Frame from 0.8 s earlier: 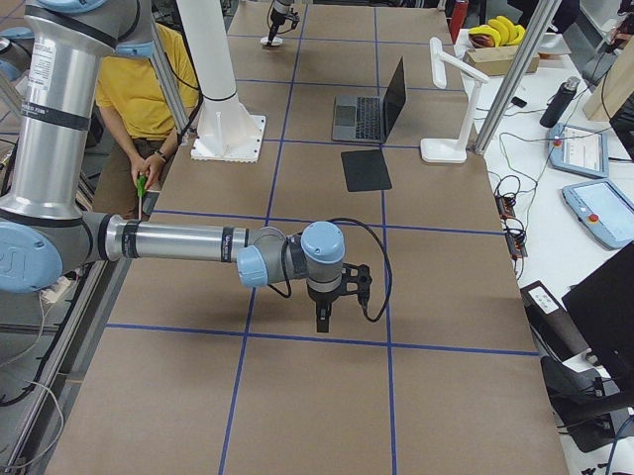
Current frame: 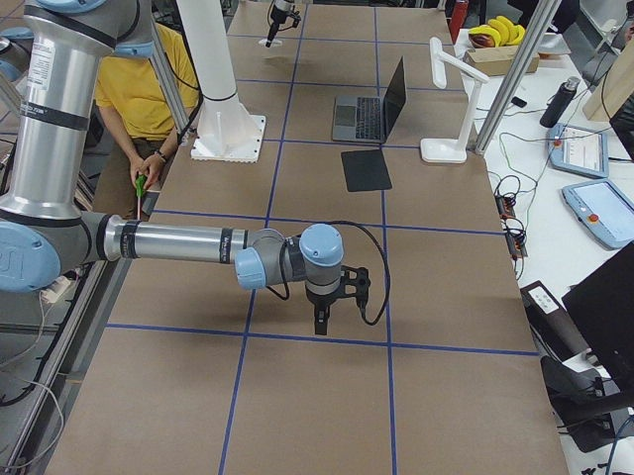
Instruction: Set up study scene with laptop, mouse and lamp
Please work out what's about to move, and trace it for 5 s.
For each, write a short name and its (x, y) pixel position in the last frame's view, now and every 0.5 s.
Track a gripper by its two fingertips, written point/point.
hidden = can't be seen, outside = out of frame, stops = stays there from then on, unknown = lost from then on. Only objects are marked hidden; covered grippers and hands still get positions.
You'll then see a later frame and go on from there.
white computer mouse: (270, 43) (283, 56) (296, 69) (311, 89) (329, 110) (347, 130) (361, 146) (364, 152) stops
robot's left gripper: (272, 49)/(269, 53) (281, 59)/(279, 64) (296, 74)/(295, 79) (311, 92)/(311, 98) (330, 116)/(331, 125) (347, 137)/(348, 146) (361, 146)/(362, 155) (365, 147)/(367, 158) (365, 143)/(367, 158) (361, 133)/(361, 145) (353, 92)/(349, 103)
robot's right gripper: (325, 297)/(322, 329) (317, 306)/(315, 339) (313, 310)/(312, 344) (322, 305)/(321, 340) (324, 304)/(323, 340) (324, 305)/(322, 340) (324, 305)/(322, 341) (323, 306)/(321, 341) stops

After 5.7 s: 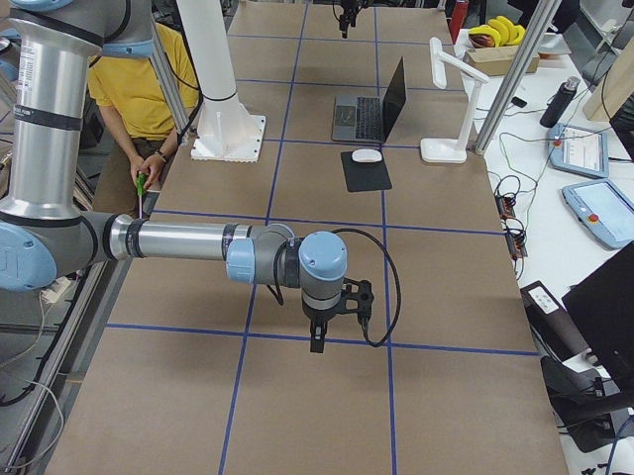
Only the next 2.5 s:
robot's left gripper: (354, 33)/(346, 43) outside/(343, 8) outside stops

